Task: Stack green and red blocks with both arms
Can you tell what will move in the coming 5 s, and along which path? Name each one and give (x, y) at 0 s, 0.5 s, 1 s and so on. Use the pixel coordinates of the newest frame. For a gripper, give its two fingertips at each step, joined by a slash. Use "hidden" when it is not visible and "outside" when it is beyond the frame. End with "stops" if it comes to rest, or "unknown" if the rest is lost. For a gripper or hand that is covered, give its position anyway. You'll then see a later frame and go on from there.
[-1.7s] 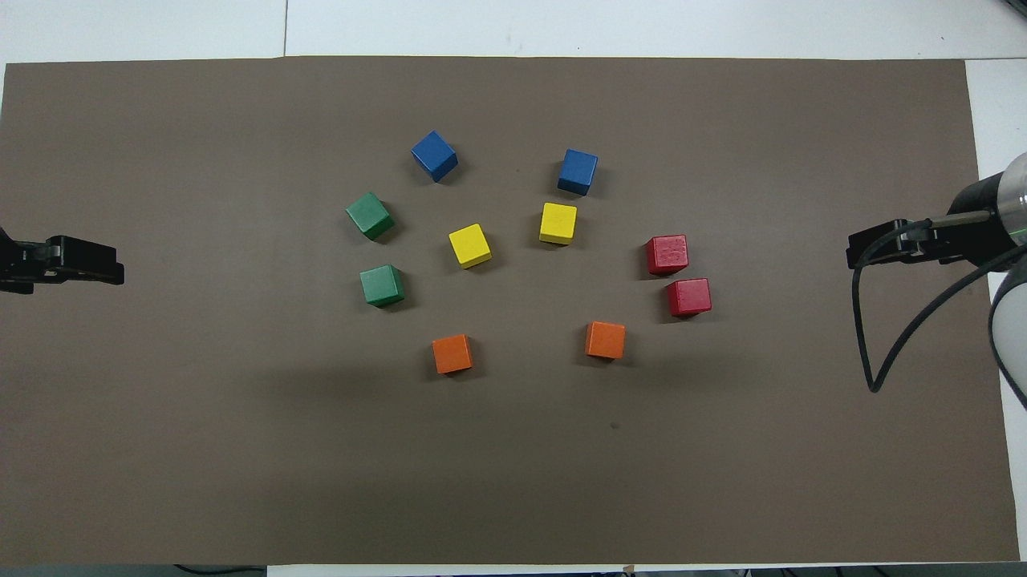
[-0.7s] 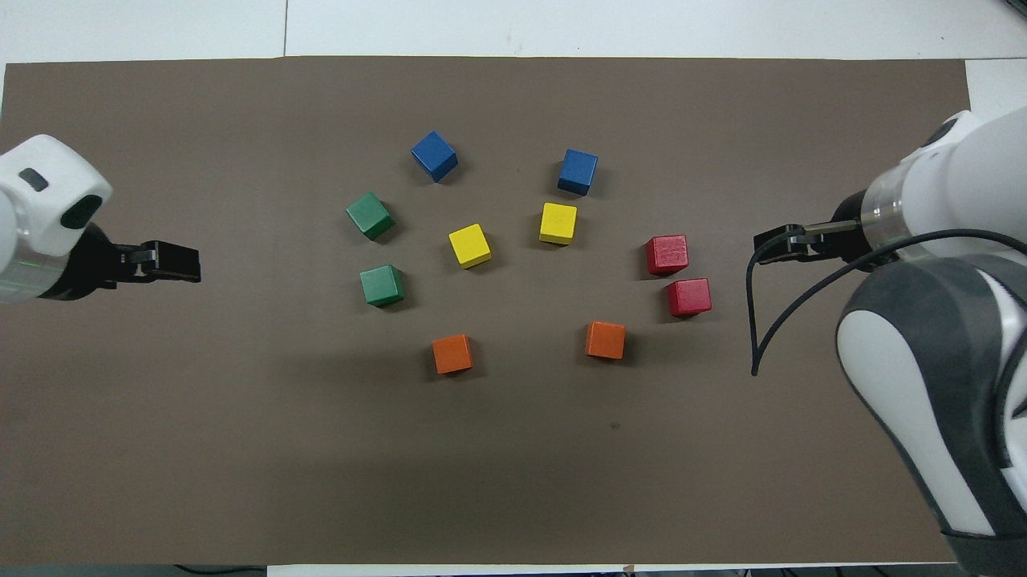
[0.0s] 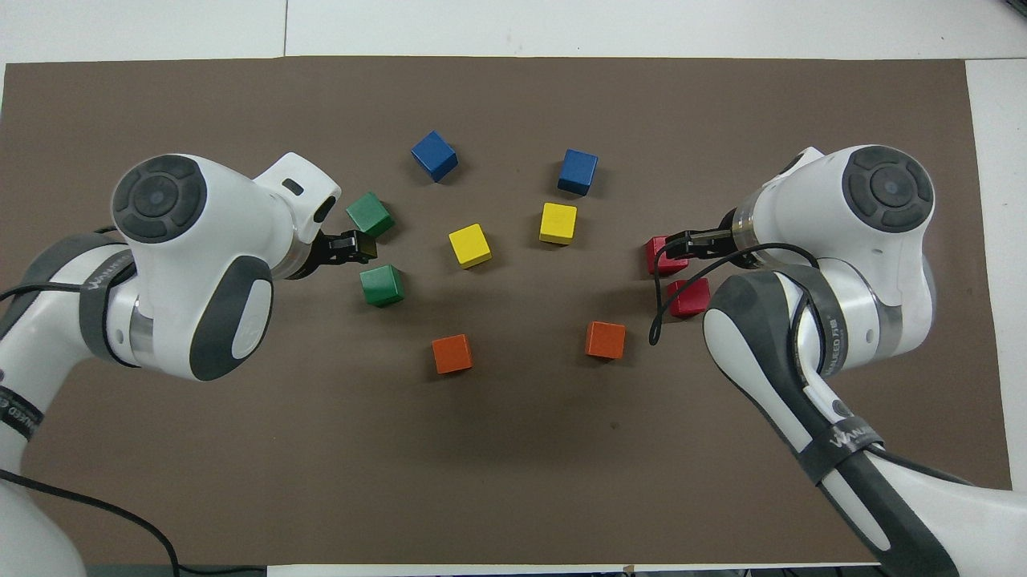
green block: (382, 285) (382, 285) (382, 285) (382, 285) hidden hidden (255, 247) (155, 270) (123, 283) (132, 284) (132, 284)
red block: (688, 297) (688, 297) (688, 297) (688, 297) (717, 278) (785, 248) (833, 242) (832, 254) (828, 261) stops
robot's left gripper: (360, 253)/(298, 263) (408, 261)/(352, 273) (410, 274)/(355, 286) (415, 286)/(361, 299) (406, 293)/(372, 302) (389, 283)/(358, 292) (220, 266)/(187, 272) (126, 295)/(92, 298) (146, 297)/(114, 299) (150, 298)/(118, 299) (156, 295)/(101, 297)
robot's right gripper: (741, 248)/(679, 251) (723, 267)/(666, 270) (718, 278)/(662, 281) (712, 283)/(660, 287) (723, 269)/(689, 272) (816, 229)/(781, 233) (854, 226)/(821, 230) (847, 238)/(815, 241) (844, 246)/(812, 248) (843, 248)/(812, 250) (864, 242)/(809, 246)

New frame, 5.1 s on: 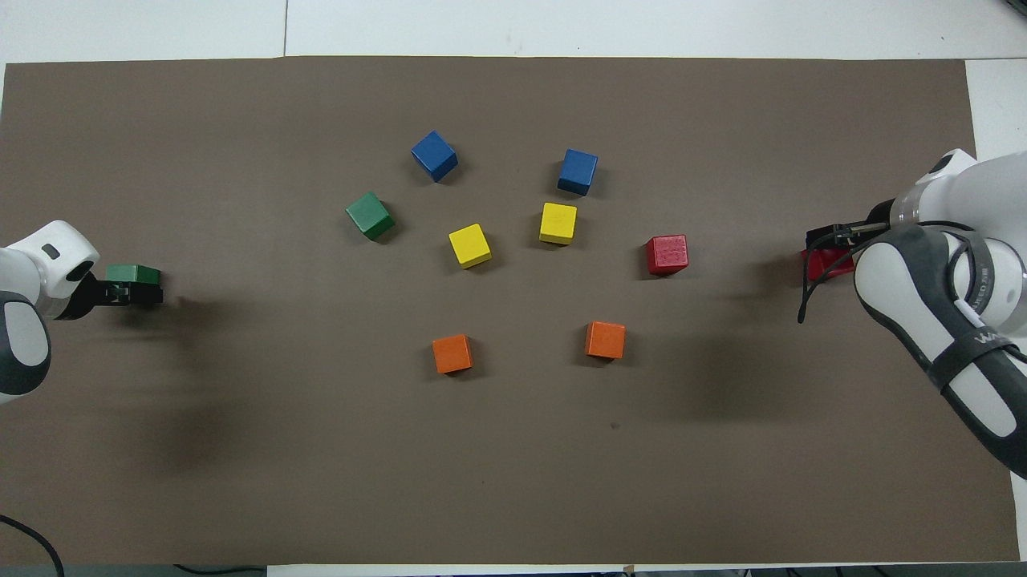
green block: (371, 216) (371, 216) (371, 216) (371, 216) (371, 216) (371, 216) (371, 216) (370, 219) (360, 216) (240, 230) (115, 253)
red block: (666, 253) (666, 253) (666, 253) (666, 253) (666, 253) (666, 253) (666, 253) (667, 254) (674, 253) (732, 230) (815, 218)
robot's left gripper: (156, 295)/(100, 297) (173, 231)/(111, 235) (319, 203)/(265, 233) (363, 188)/(322, 231) (364, 177)/(331, 223) (370, 182)/(336, 226) (380, 187)/(346, 230) (378, 205)/(358, 229) (354, 195)/(332, 219) (201, 216)/(164, 226) (118, 260)/(81, 258)
robot's right gripper: (866, 240)/(810, 244) (848, 201)/(783, 204) (748, 219)/(685, 212) (717, 238)/(658, 229) (710, 247)/(653, 238) (706, 255)/(651, 246) (704, 259)/(650, 252) (703, 264)/(649, 259) (699, 258)/(666, 258) (757, 229)/(721, 231) (865, 235)/(828, 242)

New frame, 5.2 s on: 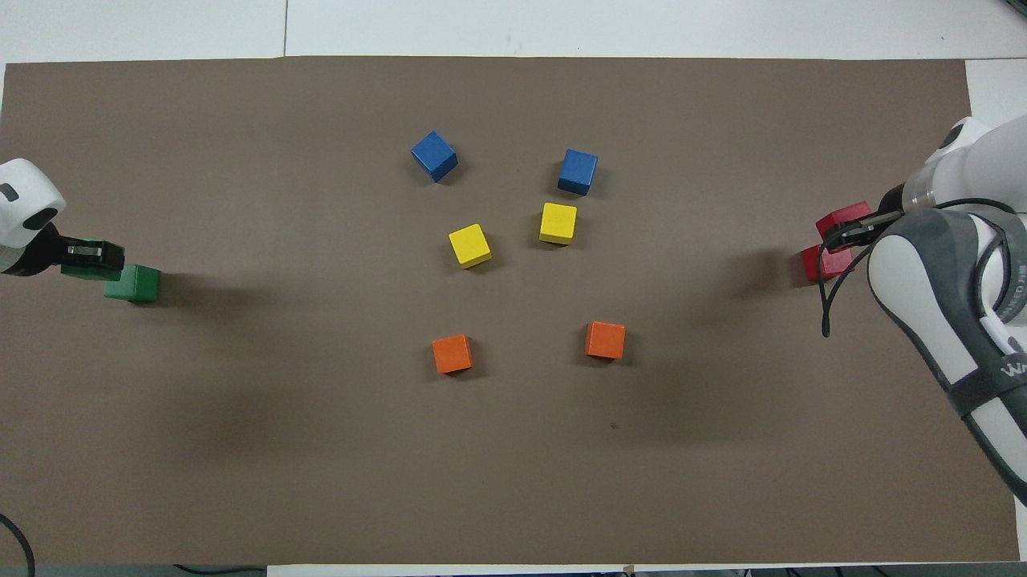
green block: (92, 261) (101, 272) (108, 273) stops
red block: (846, 224) (852, 237) (852, 247) (851, 252) stops
robot's left gripper: (112, 265)/(75, 264) (123, 272)/(88, 274) (131, 270)/(97, 273) (132, 269)/(98, 272) (130, 265)/(96, 268) (133, 266)/(99, 268) (132, 267)/(98, 269) (131, 268)/(96, 269) (141, 268)/(82, 270) (100, 240)/(35, 241) (61, 246)/outside
robot's right gripper: (878, 240)/(841, 248) (874, 248)/(838, 254) (874, 256)/(838, 261) (870, 263)/(835, 266) (869, 266)/(834, 270) (869, 267)/(833, 270) (867, 266)/(832, 270) (867, 264)/(831, 268) (876, 261)/(824, 266) (885, 255)/(824, 262) (879, 238)/(813, 245)

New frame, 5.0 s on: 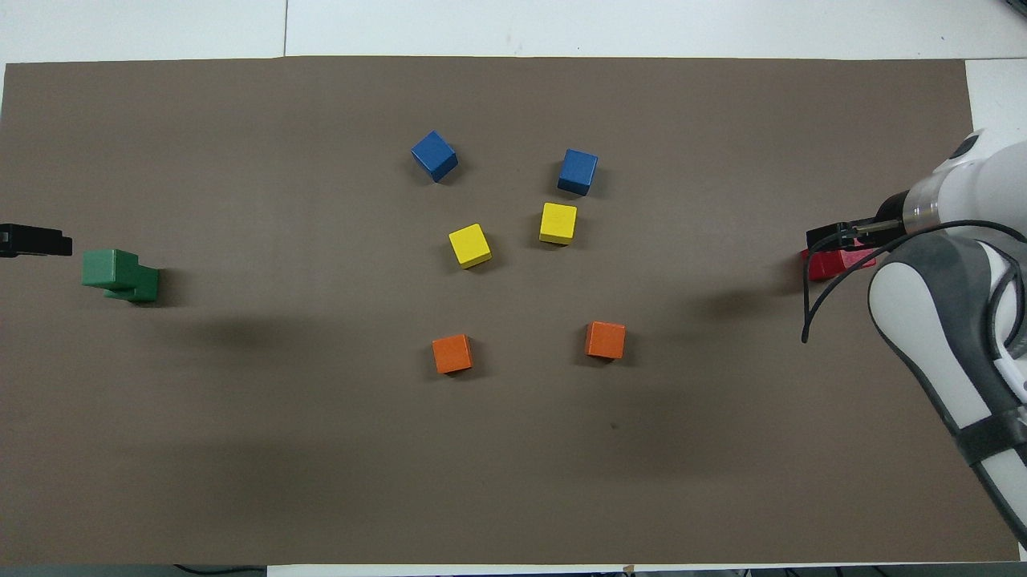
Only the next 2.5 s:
robot's left gripper: (62, 245)/outside (73, 264)/outside (98, 267)/(12, 275) (97, 273)/(10, 280) (109, 261)/(22, 267) (107, 258)/(20, 263)
robot's right gripper: (878, 238)/(813, 245) (896, 268)/(823, 275) (928, 264)/(849, 272) (958, 251)/(873, 258) (946, 245)/(861, 253) (956, 244)/(870, 251)

